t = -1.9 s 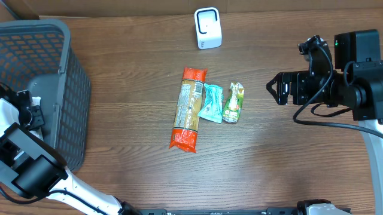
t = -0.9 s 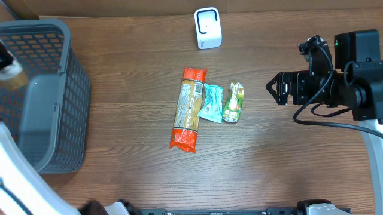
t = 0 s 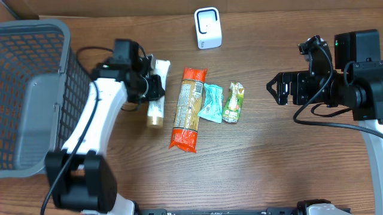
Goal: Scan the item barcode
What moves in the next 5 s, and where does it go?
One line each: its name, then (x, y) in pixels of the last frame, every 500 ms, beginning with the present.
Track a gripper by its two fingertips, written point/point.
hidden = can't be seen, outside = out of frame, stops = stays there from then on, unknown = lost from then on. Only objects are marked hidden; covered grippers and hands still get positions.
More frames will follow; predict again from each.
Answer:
white tube with gold cap: (157, 94) (165, 106) stops
green snack packet: (233, 103) (233, 103) (233, 103) (233, 103) (233, 103) (233, 103) (234, 103) (235, 103) (235, 106) (233, 107) (242, 102)
robot's left gripper: (160, 94)/(161, 94) (156, 107)/(177, 101) (143, 71)/(172, 65) (128, 87)/(162, 87) stops
robot's right gripper: (267, 88)/(299, 84) (267, 88)/(299, 84) (267, 88)/(299, 84) (266, 89)/(297, 85) (256, 85)/(283, 83) (233, 96)/(259, 96) (227, 110)/(253, 112) (226, 108)/(245, 111) (237, 117)/(239, 117) (231, 118)/(232, 118) (240, 110)/(242, 110)

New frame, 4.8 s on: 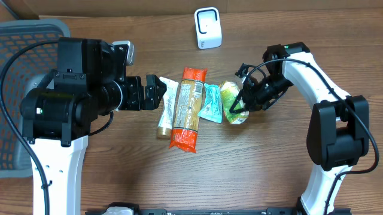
green snack packet: (233, 102) (254, 103) (254, 110) (246, 111) (240, 112) (239, 111) (239, 111) (238, 112) (249, 109) (255, 108) (256, 108)
robot's right gripper: (232, 113)/(233, 113) (256, 110)/(259, 110) (253, 117)/(263, 116) (222, 119)/(234, 117) (212, 126)/(223, 124) (227, 95)/(248, 92) (228, 100)/(245, 97) (235, 100)/(236, 100) (248, 99)/(248, 99) (258, 97)/(268, 101) (273, 111)/(283, 115)

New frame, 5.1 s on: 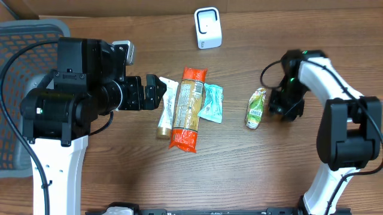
green snack packet: (256, 108) (244, 105) (238, 97) (239, 100) (246, 112) (247, 114) (246, 115) (246, 119) stops
robot's right gripper: (270, 119)/(279, 122) (239, 117)/(244, 118) (238, 70)/(249, 71) (236, 78)/(248, 78) (255, 110)/(267, 108) (247, 105)/(255, 100) (254, 114)/(262, 109) (255, 118)/(261, 115) (257, 93)/(275, 78) (252, 114)/(272, 98) (247, 131)/(264, 117)

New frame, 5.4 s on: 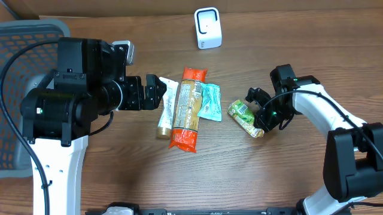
green snack packet: (246, 119) (257, 108) (268, 98) (263, 101) (269, 101) (268, 102) (267, 102) (277, 106) (260, 104) (246, 109) (246, 109)
robot's right gripper: (256, 127)/(256, 127) (267, 109)/(267, 109) (274, 108)/(274, 108) (242, 115)/(255, 113) (270, 88)/(296, 98) (264, 105)/(282, 111) (263, 107)/(270, 109) (276, 113)/(277, 113) (253, 112)/(264, 109) (241, 101)/(263, 100) (239, 110)/(263, 108)

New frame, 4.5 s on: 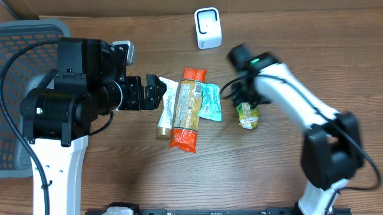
green snack packet: (246, 109) (246, 109) (246, 109) (244, 111) (238, 103) (235, 73) (244, 24) hidden (230, 6) (225, 8) (218, 11)
robot's right gripper: (241, 101)/(263, 100) (239, 110)/(263, 108) (243, 122)/(265, 118) (247, 122)/(253, 121) (228, 108)/(231, 108) (236, 84)/(237, 84) (245, 41)/(248, 40) outside (237, 11)/(239, 9) (230, 20)/(231, 18) (228, 21)/(229, 19)

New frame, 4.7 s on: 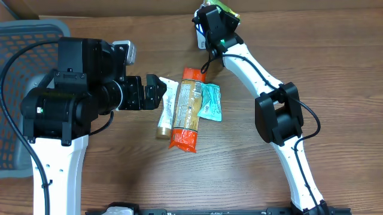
green snack packet: (221, 9) (215, 13) (236, 14) (284, 51) (308, 85) (315, 98) (315, 98) (315, 98) (315, 98) hidden (315, 98)
teal packet: (210, 102) (210, 102) (210, 102) (210, 102) (210, 102) (210, 102) (210, 102) (210, 102) (210, 107) (221, 104) (235, 100)
robot's right gripper: (230, 20)/(231, 18) (225, 26)/(226, 24) (231, 16)/(233, 14) (289, 62)/(291, 63) (303, 97)/(310, 106) (291, 74)/(314, 90) (216, 75)/(235, 63) (212, 90)/(221, 72) (212, 94)/(215, 90) (224, 101)/(224, 101) (253, 98)/(256, 100)

